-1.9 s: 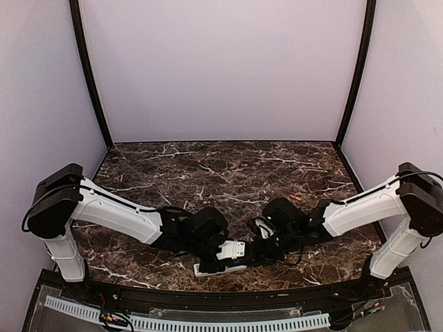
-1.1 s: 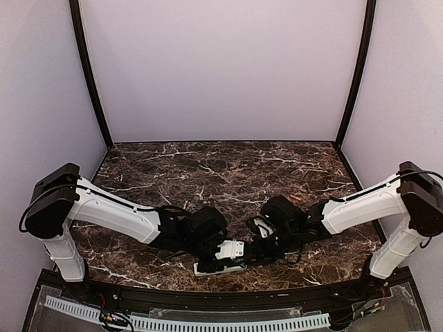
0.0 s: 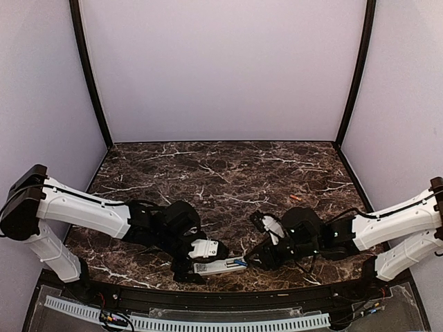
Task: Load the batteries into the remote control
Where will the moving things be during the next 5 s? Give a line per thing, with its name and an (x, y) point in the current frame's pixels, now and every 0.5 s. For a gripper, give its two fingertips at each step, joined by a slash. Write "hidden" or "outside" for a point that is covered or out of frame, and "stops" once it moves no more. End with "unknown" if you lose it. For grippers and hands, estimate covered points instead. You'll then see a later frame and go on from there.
robot's left gripper: (210, 253)/(204, 283) (206, 259)/(203, 276) (204, 260)/(201, 273) stops
robot's right gripper: (245, 259)/(254, 251) (245, 270)/(252, 262) (246, 271)/(249, 266) (245, 272)/(248, 268) (245, 271)/(247, 266) (243, 270)/(245, 266) (243, 271)/(244, 269) (239, 270)/(240, 268) (245, 270)/(246, 268) (240, 267)/(241, 266) (238, 267)/(239, 266)

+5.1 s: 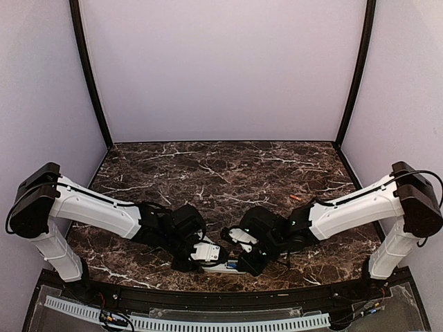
robot's left gripper: (205, 260)/(202, 272) (212, 255)/(207, 275) (226, 253)/(223, 267) (232, 256)/(230, 266) (234, 256)/(232, 267) (223, 250)/(221, 266) (232, 253)/(230, 267) (235, 255)/(233, 266) (233, 254)/(231, 264) stops

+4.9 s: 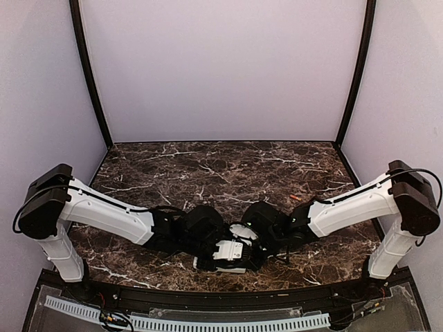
robot's left gripper: (231, 254)/(230, 264) (228, 251)/(227, 261) (228, 250)/(226, 263) (220, 247)/(218, 271) (217, 245)/(215, 270) (202, 250)/(200, 274) (201, 258)/(200, 272) stops
robot's right gripper: (236, 263)/(238, 261) (234, 259)/(237, 256) (233, 259)/(237, 255) (232, 259)/(236, 254) (234, 256)/(239, 250) (242, 247)/(248, 246) (242, 258)/(246, 258) (242, 262)/(245, 262) stops

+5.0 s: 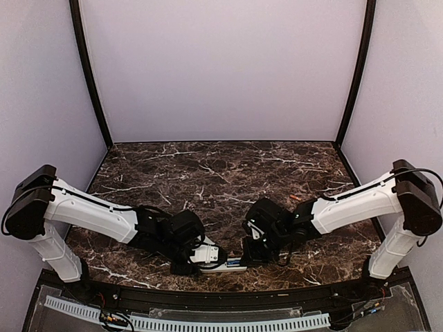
robot's left gripper: (202, 261)/(200, 275) (214, 254)/(212, 275) (231, 258)/(231, 262) (235, 262)/(235, 263) (235, 262)/(235, 263) (235, 262)/(235, 263) (234, 264)/(234, 264) (233, 264)/(233, 264) (233, 263)/(233, 263) (230, 259)/(230, 260) (218, 252)/(218, 275)
robot's right gripper: (241, 264)/(242, 264) (241, 264)/(242, 264) (241, 264)/(241, 264) (241, 264)/(241, 264) (241, 262)/(241, 262) (242, 259)/(242, 259) (246, 257)/(246, 257) (240, 258)/(241, 258) (237, 259)/(237, 259) (236, 260)/(236, 260) (236, 253)/(237, 254)

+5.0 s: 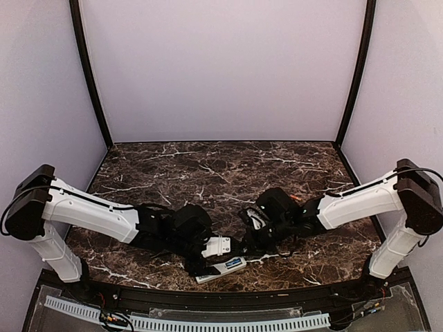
robot's left gripper: (219, 252)/(219, 274) (212, 256)/(211, 280) (211, 265)/(211, 280) (212, 264)/(212, 275) (212, 264)/(212, 275) (212, 264)/(212, 275) (212, 264)/(212, 275) (214, 263)/(213, 274) (211, 253)/(207, 278) (194, 235)/(195, 265) (194, 237)/(195, 265)
robot's right gripper: (236, 254)/(236, 254) (243, 258)/(244, 258) (241, 260)/(242, 260) (241, 263)/(243, 263) (243, 264)/(246, 264) (239, 266)/(240, 266) (237, 265)/(237, 265) (234, 241)/(238, 240) (241, 240)/(247, 230) (243, 268)/(241, 254) (242, 267)/(241, 259)

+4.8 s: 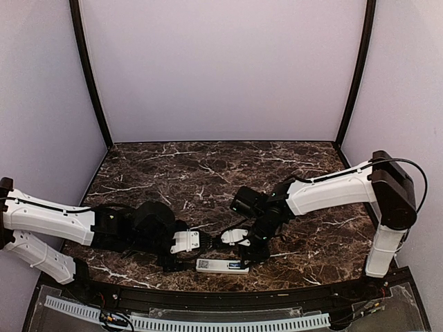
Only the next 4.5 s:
orange battery: hidden hidden hidden hidden hidden (296, 198) hidden (295, 199) (283, 180) (247, 176)
robot's left gripper: (194, 236)/(195, 265) (194, 238)/(195, 266) (194, 239)/(194, 267) (195, 239)/(195, 267) (195, 240)/(195, 267) (193, 234)/(196, 263) (194, 229)/(197, 257) (195, 232)/(198, 260) (195, 233)/(198, 261) (195, 220)/(200, 249)
robot's right gripper: (242, 268)/(241, 258) (241, 266)/(240, 260) (240, 266)/(240, 262) (237, 266)/(236, 257) (232, 258)/(230, 247) (265, 190)/(271, 181) (289, 198)/(296, 192) (294, 199)/(296, 196) (287, 190)/(287, 189) (242, 171)/(242, 169)

